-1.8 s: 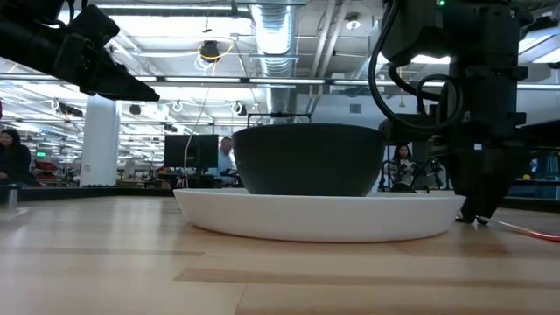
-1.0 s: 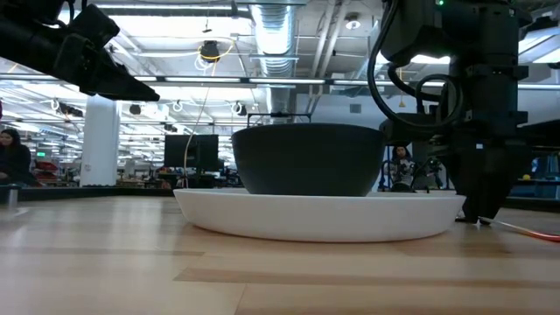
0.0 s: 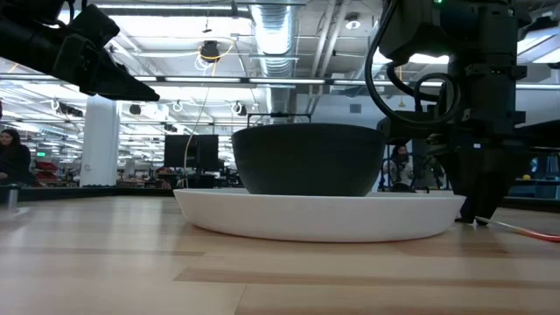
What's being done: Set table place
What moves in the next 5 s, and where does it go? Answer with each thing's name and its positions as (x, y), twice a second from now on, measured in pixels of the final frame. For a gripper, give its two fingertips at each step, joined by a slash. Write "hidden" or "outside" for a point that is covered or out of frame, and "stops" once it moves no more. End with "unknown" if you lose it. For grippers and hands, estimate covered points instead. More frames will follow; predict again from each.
robot's left gripper: (159, 99)/(153, 96) (159, 99)/(153, 96) (159, 99)/(153, 96) (159, 99)/(153, 96) (159, 100)/(153, 96) (157, 107)/(152, 100) (157, 109)/(153, 101) (157, 109)/(154, 102) (155, 111)/(151, 102) (152, 117)/(153, 108) (138, 136)/(141, 119)
robot's right gripper: (466, 217)/(481, 218) (467, 217)/(482, 218) (467, 216)/(482, 218) (464, 196)/(483, 196) (463, 117)/(498, 108) (390, 36)/(407, 36) (406, 29)/(421, 37) (403, 32)/(407, 48) (417, 53)/(419, 66) (411, 54)/(413, 68) (411, 57)/(413, 69)

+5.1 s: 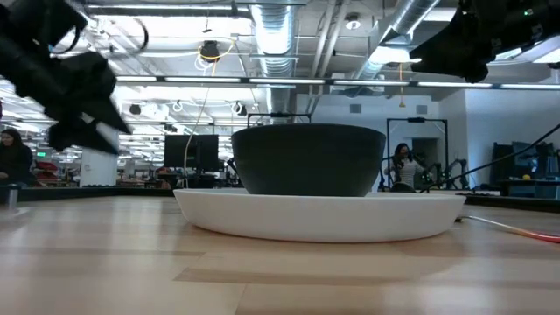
spoon with orange handle: hidden hidden hidden hidden hidden hidden hidden hidden hidden (164, 89) (226, 52)
robot's left gripper: (120, 154)/(129, 136) (66, 142)/(81, 118) outside/(11, 113) outside outside outside outside outside (0, 181)/(0, 181) (136, 93)/(136, 93) (195, 62)/(195, 62)
robot's right gripper: (411, 57)/(413, 69) (411, 57)/(413, 69) (412, 61)/(414, 71) (416, 73)/(417, 80) (417, 82)/(418, 87) (418, 84)/(418, 89) (418, 84)/(418, 89) (418, 84)/(418, 89) (418, 84)/(418, 89) (412, 69)/(414, 79) (402, 26)/(405, 48)

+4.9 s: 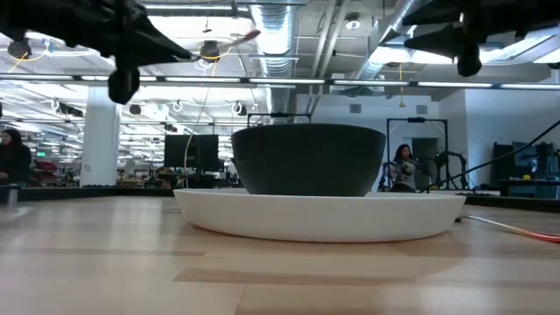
spoon with orange handle: (224, 48) (235, 66) (319, 71) (345, 72) (347, 71) (344, 73) (340, 69) (333, 64) (352, 96) (390, 58) (398, 76)
robot's left gripper: (187, 58)/(187, 58) (226, 68)/(226, 68) (283, 64)/(283, 64) (304, 67)/(304, 67) (304, 64)/(304, 64) (304, 60)/(304, 59) (305, 60)/(307, 55) (307, 39)/(307, 32) (281, 71)/(282, 61) (252, 105)/(251, 99) (230, 123)/(228, 118)
robot's right gripper: (404, 23)/(406, 45) (383, 28)/(387, 54) (366, 41)/(370, 71) (360, 56)/(365, 86) (362, 57)/(366, 83) (364, 73)/(365, 77) (365, 76)/(366, 80) (366, 78)/(367, 81) (376, 95)/(377, 99) (414, 46)/(416, 51) (427, 52)/(431, 55)

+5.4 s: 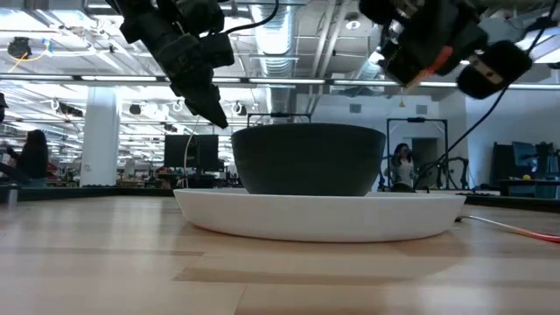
spoon with orange handle: (403, 90) (382, 102) (382, 103) (380, 118) (377, 133) (375, 142) stops
robot's left gripper: (226, 127)/(223, 122) (223, 128)/(220, 124) (222, 129)/(219, 124) (220, 130)/(217, 125) (219, 131)/(216, 127) (225, 118)/(223, 114) (222, 37)/(222, 31) (175, 7)/outside (154, 36)/(154, 29) (158, 62)/(159, 56) (161, 86)/(162, 81)
robot's right gripper: (430, 66)/(435, 70) (413, 72)/(418, 76) (412, 72)/(419, 77) (399, 75)/(413, 86) (398, 61)/(423, 81) (384, 30)/(398, 57) outside outside (474, 11)/(463, 24) (440, 58)/(437, 66) (430, 80)/(428, 87)

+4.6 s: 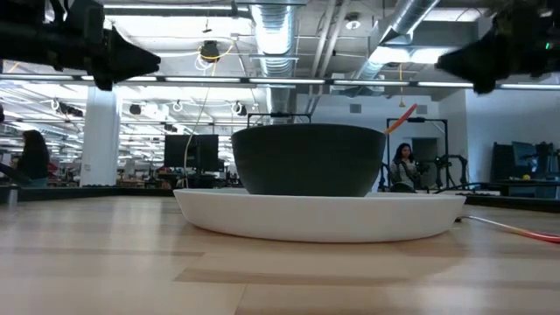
robot's left gripper: (159, 67)/(161, 61) (161, 87)/(162, 82) (162, 87)/(163, 82) (160, 106)/(161, 101) (159, 111)/(159, 106) stops
robot's right gripper: (438, 58)/(435, 66) (429, 84)/(427, 90) stops

